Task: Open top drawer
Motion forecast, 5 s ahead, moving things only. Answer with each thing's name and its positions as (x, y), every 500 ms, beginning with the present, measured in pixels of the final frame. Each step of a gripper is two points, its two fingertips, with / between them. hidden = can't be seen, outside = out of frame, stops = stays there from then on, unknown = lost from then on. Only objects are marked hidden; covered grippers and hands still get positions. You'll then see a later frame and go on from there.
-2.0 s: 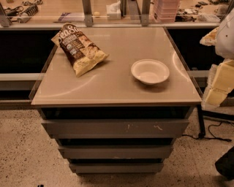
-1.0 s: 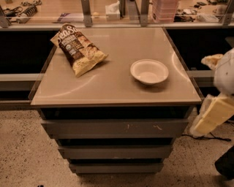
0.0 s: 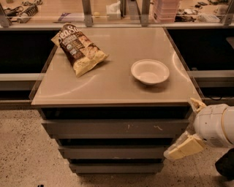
white gripper with yellow fingers: (190, 99)/(165, 155) (180, 108)/(166, 142) (173, 120)/(169, 127) (171, 125)/(171, 127) (173, 131)/(172, 133) (170, 130)/(170, 133) (169, 130)/(168, 133) (167, 128)/(166, 131) (166, 126)/(165, 128) (165, 120)/(164, 123) (162, 114)/(161, 116)

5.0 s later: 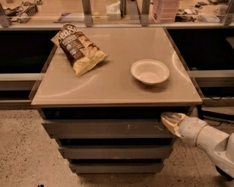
grey top drawer: (115, 124) (115, 124) (115, 124) (115, 124) (115, 126) (115, 127) (116, 128) (115, 129) (115, 130) (115, 133) (115, 136)
white gripper with yellow fingers: (162, 114)/(161, 116) (159, 111)/(158, 113) (159, 110)/(158, 113) (159, 110)/(158, 112) (157, 111)/(156, 114) (158, 113)/(157, 116) (159, 115)/(158, 118) (158, 117)/(157, 120) (158, 120)/(157, 122) (157, 123)/(156, 125) (157, 126)/(156, 129)

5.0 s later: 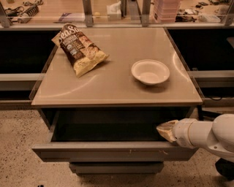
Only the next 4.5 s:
grey top drawer: (115, 136) (115, 137) (115, 137) (115, 138) (115, 143) stops
white gripper with yellow fingers: (157, 126)/(156, 129) (157, 127)/(156, 129) (157, 130)/(156, 132) (157, 138)/(157, 141) (158, 147)/(158, 150) (163, 139)/(163, 142) (168, 131)/(167, 134) (166, 131)/(165, 134) (167, 131)/(166, 134) (180, 119)/(164, 154)

